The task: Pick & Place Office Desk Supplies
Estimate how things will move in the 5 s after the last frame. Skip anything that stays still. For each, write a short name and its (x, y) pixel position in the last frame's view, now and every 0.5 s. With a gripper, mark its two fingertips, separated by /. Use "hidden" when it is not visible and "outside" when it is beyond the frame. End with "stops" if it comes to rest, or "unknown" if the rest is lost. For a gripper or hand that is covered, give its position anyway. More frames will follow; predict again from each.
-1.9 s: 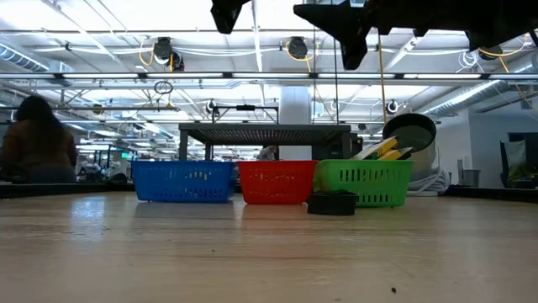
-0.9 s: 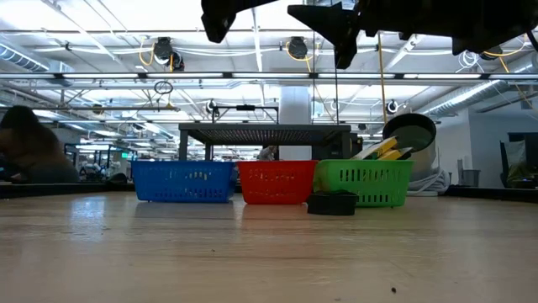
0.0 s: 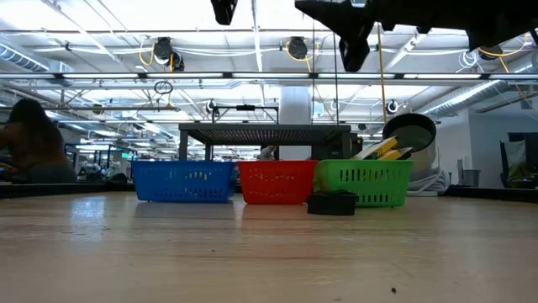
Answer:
robot's right gripper: outside/(297, 12) outside/(294, 28) (297, 8)/(294, 36) (297, 8)/(294, 36) (293, 10)/(291, 35) (291, 3)/(288, 27) (293, 35)/(291, 58) (326, 71)/(323, 92) (379, 11)/(370, 35) (387, 27)/(377, 49) (367, 29)/(362, 49)

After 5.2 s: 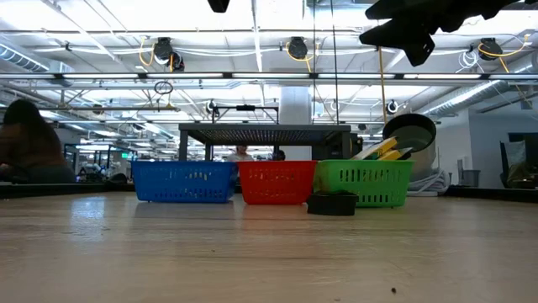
black strap loop: (331, 205) (331, 205) (331, 205) (331, 205) (331, 205) (331, 205) (331, 205) (332, 205) (335, 206) (360, 160) (285, 40)
robot's left gripper: outside outside (284, 48)/(283, 15) (313, 159)/(321, 155) (314, 178)/(323, 179) (313, 187)/(322, 190) (310, 195)/(320, 198) (318, 199)/(330, 200) (322, 206)/(329, 207) (344, 169)/(344, 169) (283, 41)/(283, 41)
robot's right gripper: (369, 27)/(364, 48) (380, 16)/(370, 42) (385, 20)/(373, 47) (382, 26)/(371, 52) (382, 26)/(371, 52) (381, 26)/(370, 52) (381, 26)/(370, 52) (377, 25)/(366, 50) stops

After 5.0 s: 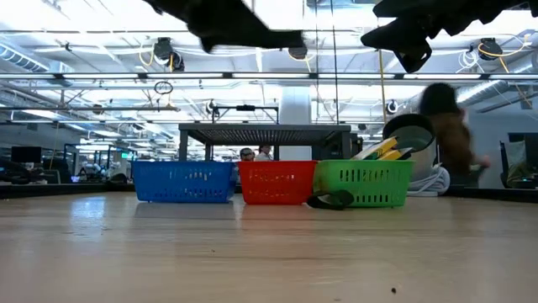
black strap loop: (285, 40) (281, 81) (277, 114) hidden hidden hidden hidden hidden hidden hidden hidden
robot's left gripper: (283, 41)/(283, 41) (247, 64)/(247, 64) (274, 117)/(275, 116) (268, 131)/(281, 124) (292, 90)/(303, 60) (298, 126)/(321, 109) (293, 180)/(319, 172) (299, 186)/(324, 177) (307, 191)/(329, 182) (307, 182)/(330, 173) (316, 185)/(341, 161)
robot's right gripper: (376, 26)/(366, 51) (371, 18)/(361, 44) (351, 15)/(343, 39) (362, 9)/(349, 35) (362, 6)/(349, 34) (362, 8)/(349, 35) (362, 8)/(349, 36) (362, 8)/(349, 36) (371, 21)/(356, 46) stops

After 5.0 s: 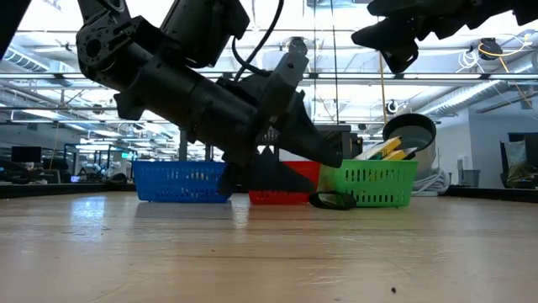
black strap loop: (332, 200) (332, 200) (332, 200) (332, 200) (335, 200) (335, 200) (341, 201) (357, 201) (389, 189) (323, 132) (280, 111)
robot's left gripper: (316, 185)/(341, 161) (316, 185)/(341, 158) (315, 187)/(340, 164) (322, 197)/(347, 180) (340, 203)/(373, 201) (330, 199)/(363, 194) (338, 201)/(364, 198) (373, 210)/(373, 210) (410, 147)/(411, 147) (286, 63)/(286, 63) (281, 108)/(282, 108)

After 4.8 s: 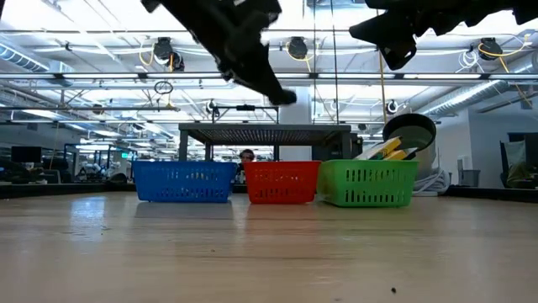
black strap loop: (283, 98) (275, 128) hidden hidden hidden hidden hidden hidden hidden hidden hidden
orange coil keychain: hidden hidden hidden hidden hidden hidden hidden hidden (446, 69) (382, 40) (346, 22)
robot's left gripper: (286, 96)/(287, 96) (275, 116)/(280, 114) (278, 111)/(290, 100) (279, 85)/(281, 64) (286, 73)/(287, 50) (286, 73)/(288, 49) (285, 73)/(287, 49) (285, 74)/(288, 51) (290, 71)/(291, 64) (323, 5)/outside outside
robot's right gripper: (368, 17)/(353, 43) (368, 17)/(354, 43) (402, 18)/(380, 51) outside outside outside outside outside (503, 107)/(503, 107) (388, 36)/(388, 37) (351, 24)/(351, 25)

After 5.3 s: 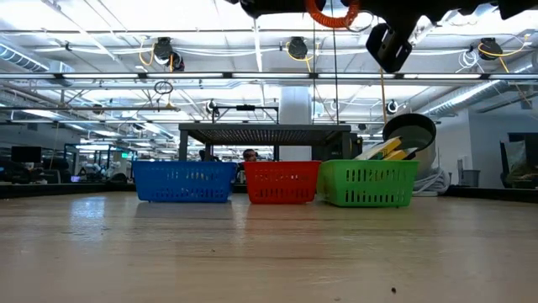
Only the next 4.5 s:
orange coil keychain: (335, 7) (302, 45) hidden hidden hidden hidden hidden hidden hidden hidden
robot's left gripper: (325, 2)/outside (304, 40)/(304, 40) (229, 91)/(229, 92) (193, 104)/(197, 108) (161, 121)/(161, 115) outside outside outside outside outside
robot's right gripper: (345, 12)/(345, 13) outside/(335, 8) outside/(330, 21) outside/(330, 19) outside/(330, 18) outside/(327, 11) outside outside stops

